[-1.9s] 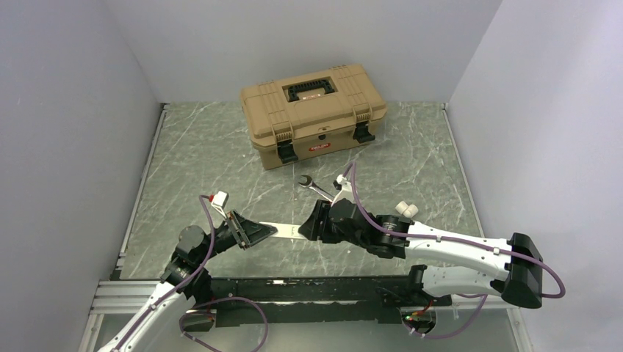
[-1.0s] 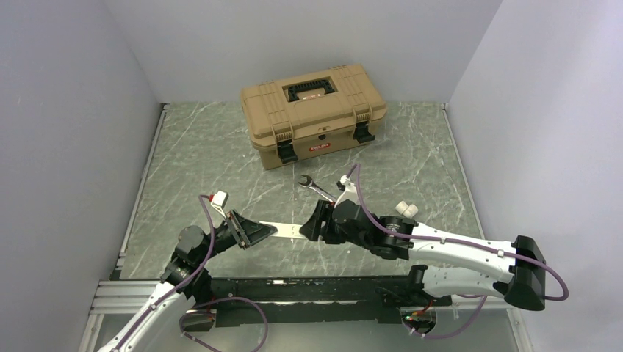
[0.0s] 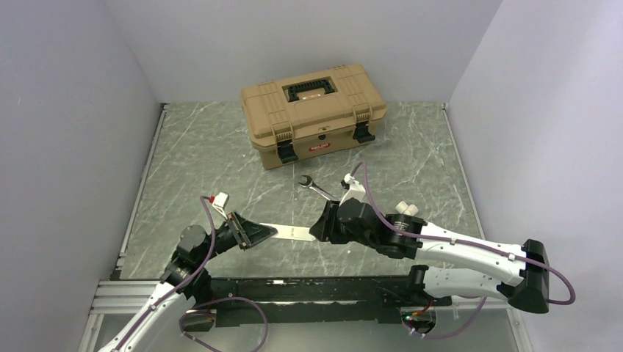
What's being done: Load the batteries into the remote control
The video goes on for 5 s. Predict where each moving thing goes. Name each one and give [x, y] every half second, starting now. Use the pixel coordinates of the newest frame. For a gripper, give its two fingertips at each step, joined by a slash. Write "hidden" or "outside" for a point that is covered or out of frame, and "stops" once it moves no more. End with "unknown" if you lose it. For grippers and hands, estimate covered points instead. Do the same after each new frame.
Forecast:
robot's right gripper: [311, 230]/[320, 230] [310, 231]/[319, 232] [308, 233]/[317, 234] [308, 234]/[316, 234] [308, 234]/[316, 235] [309, 235]/[316, 235] [308, 235]/[315, 235] [307, 236]/[314, 236] stops

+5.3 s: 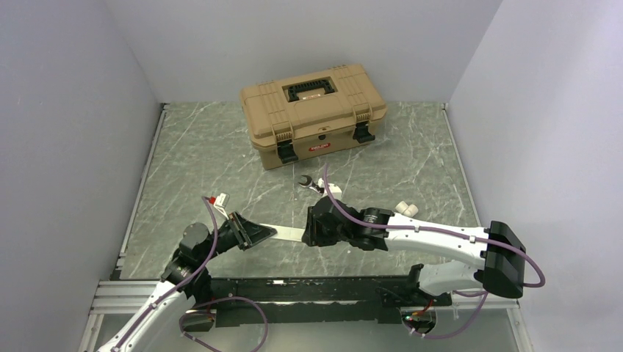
robot's right gripper: [302, 239]/[310, 238] [299, 239]/[312, 238] [298, 239]/[313, 239] [297, 233]/[316, 234] [297, 232]/[313, 233] [294, 232]/[310, 233] [296, 230]/[310, 232] [301, 231]/[312, 233] [301, 230]/[317, 232] [307, 227]/[325, 228] [312, 228]/[328, 227]

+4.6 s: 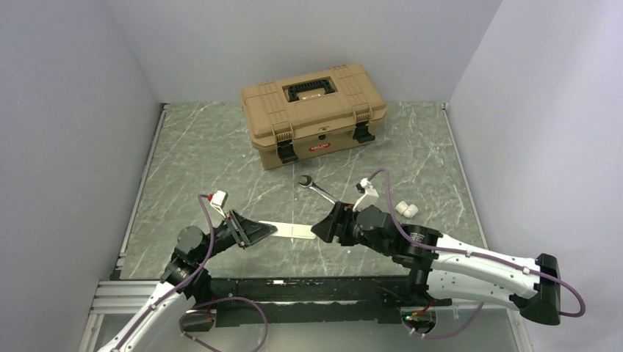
white remote control: [288, 230] [286, 228] [286, 228] [286, 228] [286, 227] [286, 226] [285, 226] [285, 226] [285, 226] [283, 221] [276, 212]
robot's left gripper: [275, 227]/[275, 226] [275, 224]/[274, 224] [274, 224]/[274, 223] [274, 224]/[274, 223] [274, 224]/[273, 223] [273, 222]/[273, 221] [273, 223]/[272, 222] [273, 224]/[273, 223] [273, 224]/[273, 223] [271, 221]/[271, 219] [262, 213]/[262, 210]
robot's right gripper: [313, 227]/[329, 229] [310, 228]/[324, 227] [306, 225]/[317, 223] [306, 225]/[314, 223] [307, 224]/[311, 223] [306, 223]/[310, 222] [307, 223]/[312, 222] [307, 222]/[318, 220] [306, 222]/[322, 218] [312, 200]/[331, 194] [300, 200]/[320, 195]

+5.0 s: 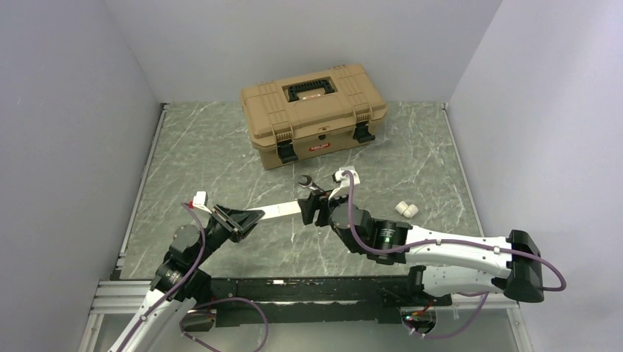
robot's right gripper: [299, 199]/[319, 195] [292, 199]/[309, 195] [291, 203]/[305, 199] [292, 205]/[305, 202] [292, 205]/[304, 203] [292, 207]/[302, 205] [290, 208]/[299, 206] [289, 208]/[297, 206] stops

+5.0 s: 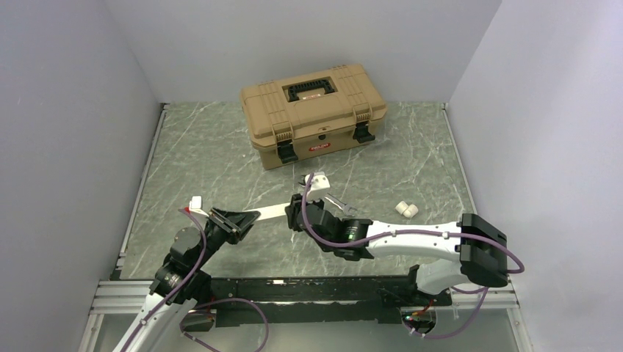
white remote control: [271, 212] [270, 211] [271, 211] [281, 221] [283, 236] [283, 240] [282, 239] [286, 233] [294, 226] hidden hidden
robot's left gripper: [257, 214]/[257, 211] [257, 213]/[258, 210] [258, 213]/[258, 210] [268, 217]/[268, 216] [274, 231]/[273, 234] [273, 233]/[272, 236] [273, 235]/[272, 239] [273, 223]/[273, 239] [272, 222]/[275, 234] [259, 221]/[270, 224] [246, 224]/[262, 221]
robot's right gripper: [285, 209]/[293, 207] [285, 217]/[300, 213] [295, 209]/[315, 206] [307, 207]/[327, 201] [304, 232]/[318, 215] [296, 251]/[302, 239] [297, 254]/[298, 250] [300, 243]/[302, 241] [303, 243]/[305, 240] [317, 229]/[322, 227] [316, 243]/[319, 241]

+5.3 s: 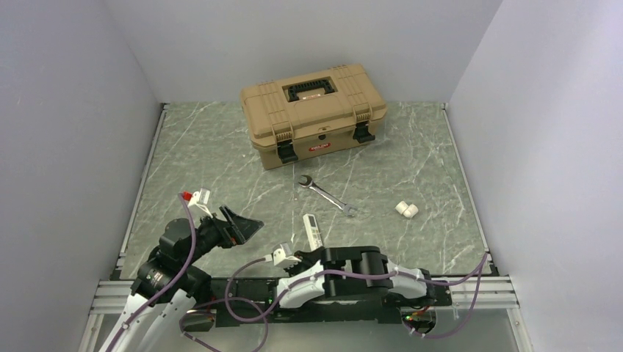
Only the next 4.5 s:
robot's left gripper: [245, 225]/[261, 221] [245, 225]/[261, 222] [244, 226]/[260, 222] [244, 225]/[261, 222] [244, 226]/[260, 223] [242, 227]/[259, 223] [240, 228]/[259, 223] [236, 230]/[257, 225] [240, 225]/[262, 220] [254, 213]/[271, 209]
robot's right gripper: [319, 248]/[322, 246] [316, 251]/[319, 248] [310, 254]/[316, 249] [308, 257]/[316, 248] [302, 262]/[311, 251] [295, 275]/[307, 263] [302, 252]/[317, 244] [314, 241]/[332, 234] [319, 247]/[324, 245] [315, 251]/[316, 251]

